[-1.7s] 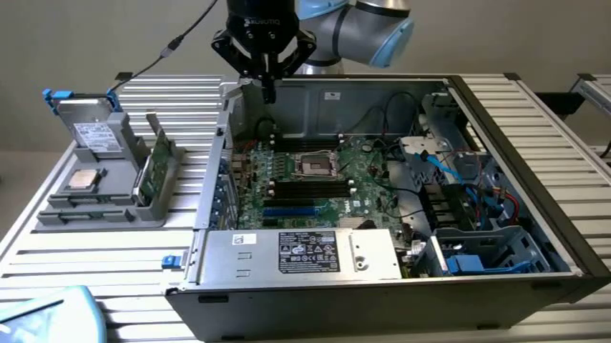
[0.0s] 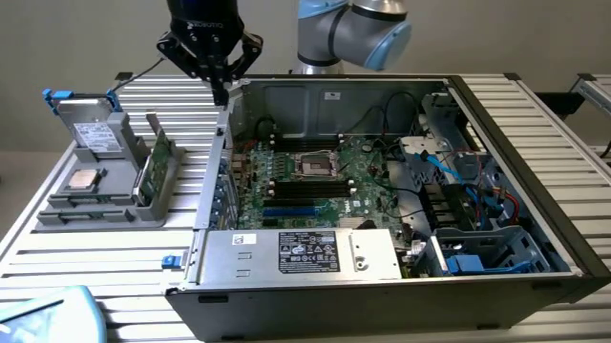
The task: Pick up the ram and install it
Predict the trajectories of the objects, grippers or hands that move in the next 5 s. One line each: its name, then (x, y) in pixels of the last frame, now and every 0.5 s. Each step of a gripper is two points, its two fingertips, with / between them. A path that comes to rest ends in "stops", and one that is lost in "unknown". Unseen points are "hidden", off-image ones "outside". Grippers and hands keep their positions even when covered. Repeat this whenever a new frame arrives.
gripper: (224, 100)/(223, 100) (208, 103)/(208, 103) (193, 107)/(193, 107) (178, 111)/(178, 111) (164, 115)/(163, 115) (149, 117)/(149, 117) (137, 119)/(137, 119) (127, 121)/(127, 121) (120, 122)/(120, 122) (113, 124)/(113, 124) (103, 126)/(102, 126)

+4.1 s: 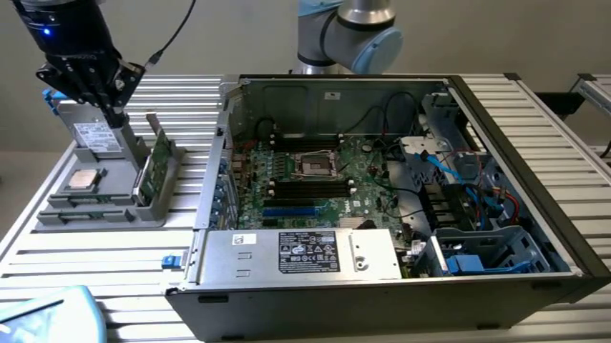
gripper: (119, 122)/(118, 122) (112, 124)/(111, 124) (100, 126)/(100, 126) (88, 129)/(88, 129) (83, 131)/(82, 131) (83, 130)/(82, 130) (75, 132)/(74, 132) (67, 136)/(67, 136) (61, 144)/(61, 144) (55, 151)/(54, 151) (53, 155)/(53, 155)

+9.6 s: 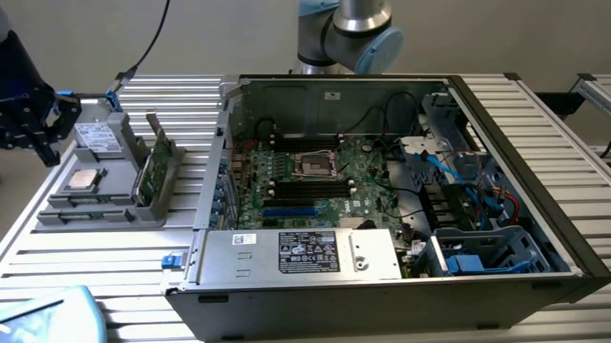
gripper: (53, 160)/(53, 160) (54, 160)/(53, 161) (55, 161)/(54, 161) (55, 162)/(55, 163) (56, 164)/(55, 164) (57, 166)/(56, 166) (57, 169)/(57, 169) (58, 173)/(58, 173) (59, 175)/(58, 175) stops

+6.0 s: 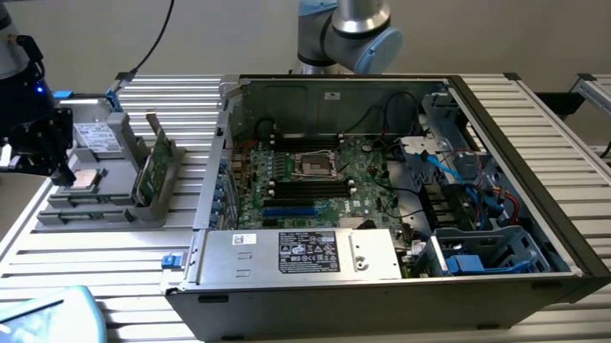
gripper: (64, 181)/(64, 181) (67, 181)/(67, 181) (66, 180)/(66, 181) (66, 180)/(66, 181) (68, 178)/(65, 183) (70, 176)/(63, 187) (73, 180)/(66, 191) (76, 183)/(70, 194) (77, 187)/(71, 198) (79, 191)/(74, 202) (81, 193)/(76, 204)

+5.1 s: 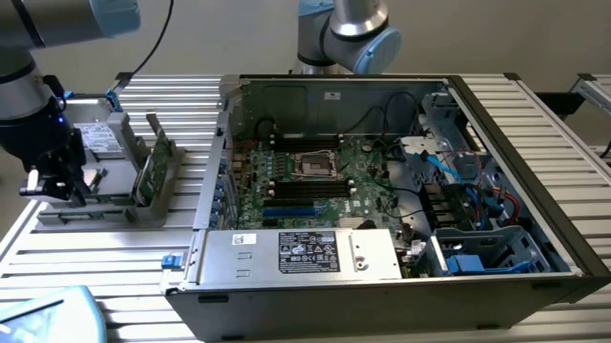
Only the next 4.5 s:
gripper: (81, 194)/(77, 204) (83, 196)/(79, 207) (85, 199)/(81, 210) (87, 202)/(83, 213) (89, 205)/(85, 215) (91, 205)/(88, 216) stops

